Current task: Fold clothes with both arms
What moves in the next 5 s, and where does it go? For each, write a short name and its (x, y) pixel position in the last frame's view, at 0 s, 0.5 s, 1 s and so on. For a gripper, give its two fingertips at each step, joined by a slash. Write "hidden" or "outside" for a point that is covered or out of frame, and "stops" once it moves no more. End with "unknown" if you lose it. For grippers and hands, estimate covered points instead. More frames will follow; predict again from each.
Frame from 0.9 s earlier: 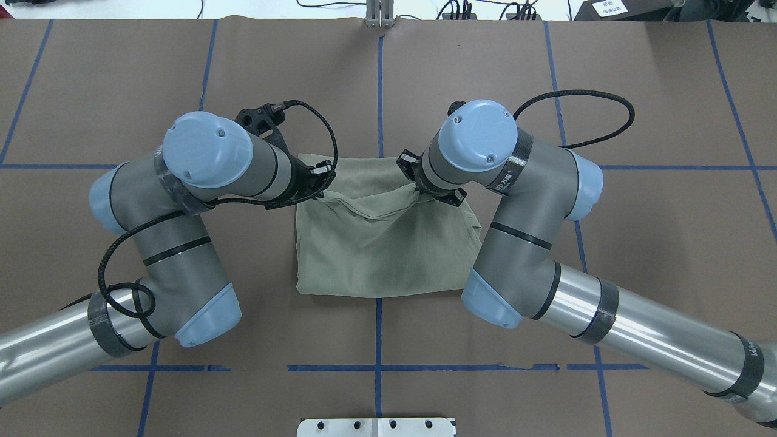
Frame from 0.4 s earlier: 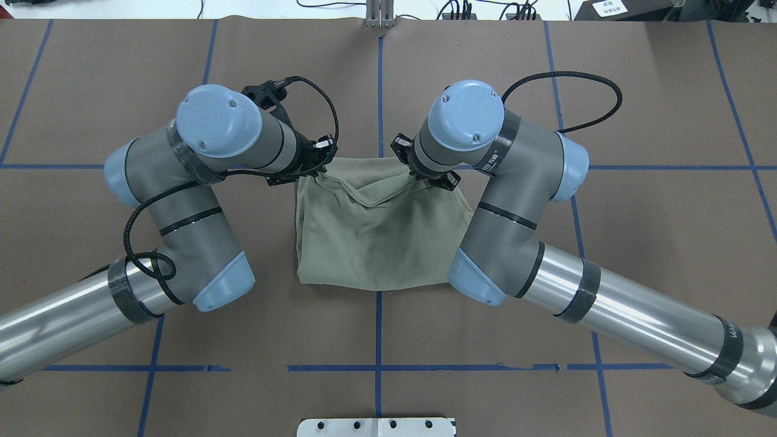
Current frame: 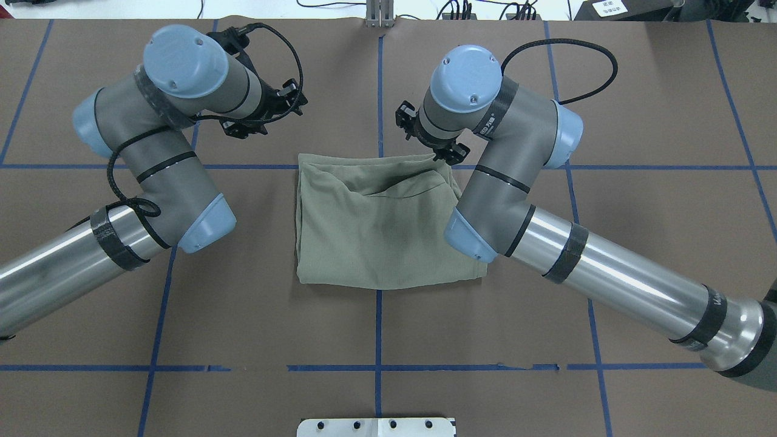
robot's left gripper: (266, 128)/(297, 111) (223, 119)/(266, 104) (101, 103)/(150, 102) outside outside outside outside outside outside stops
robot's right gripper: (412, 137)/(436, 155) (440, 107)/(478, 132) (545, 106)/(589, 119) (706, 117)/(753, 116) outside outside outside outside outside outside outside

